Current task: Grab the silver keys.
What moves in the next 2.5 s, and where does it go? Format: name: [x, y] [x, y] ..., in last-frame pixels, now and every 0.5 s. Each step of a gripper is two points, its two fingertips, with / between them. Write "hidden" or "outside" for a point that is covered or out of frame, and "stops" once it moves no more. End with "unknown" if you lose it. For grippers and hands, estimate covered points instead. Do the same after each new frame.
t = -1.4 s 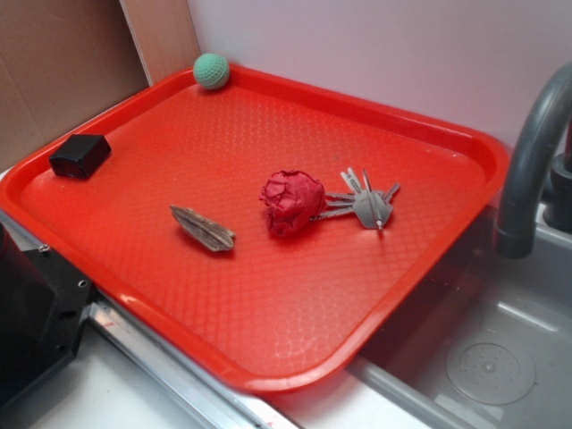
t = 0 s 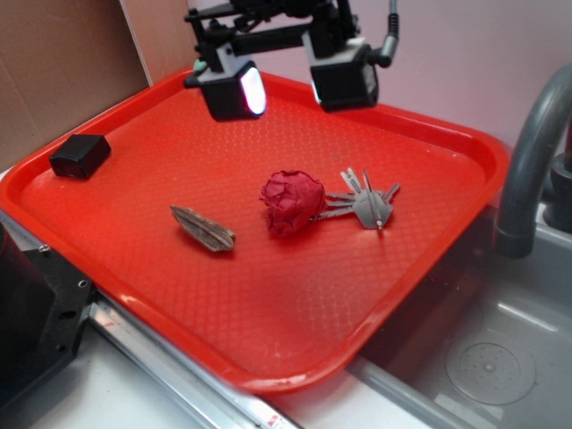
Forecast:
silver keys: [362, 204] [362, 204] [362, 204] [362, 204] [364, 198] [366, 192]
crumpled red paper ball: [292, 202] [292, 202] [292, 202] [294, 205] [306, 212] [317, 218]
robot's right gripper: [271, 129]/[360, 119] [284, 136]/[372, 129] [323, 174]/[409, 168] [335, 201]/[414, 202] [383, 230]/[419, 230] [342, 151]/[364, 156]

